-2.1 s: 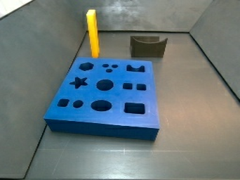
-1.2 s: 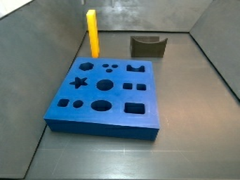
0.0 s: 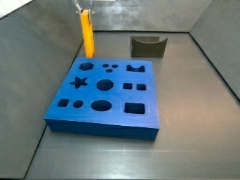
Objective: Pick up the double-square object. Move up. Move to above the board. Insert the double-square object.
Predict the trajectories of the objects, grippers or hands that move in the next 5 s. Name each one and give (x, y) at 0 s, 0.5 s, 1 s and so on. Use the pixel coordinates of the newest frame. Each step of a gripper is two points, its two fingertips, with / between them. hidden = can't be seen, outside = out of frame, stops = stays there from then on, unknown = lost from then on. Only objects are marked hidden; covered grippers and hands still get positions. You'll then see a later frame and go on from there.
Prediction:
yellow double-square peg: (88, 34) (86, 34) (85, 27) (84, 20) (83, 14) (82, 9) (80, 4) (83, 3) (94, 5) (106, 7) (111, 8)
gripper: (93, 24)/(82, 23) (92, 24)/(81, 23) (94, 21)/(83, 21) (92, 9)/(81, 8) outside outside outside outside outside outside outside

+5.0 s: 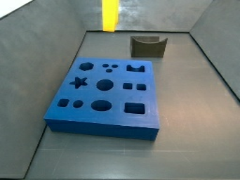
yellow double-square peg: (111, 8) (113, 9) (120, 14) (120, 15) (119, 16) (120, 17) (128, 25) (131, 32) (132, 39) (137, 46) (139, 53)
gripper: outside outside outside outside outside outside (135, 5)/outside (133, 15)/(132, 9) (135, 28)/(134, 21) (141, 38)/(139, 29) (143, 44)/(141, 35)

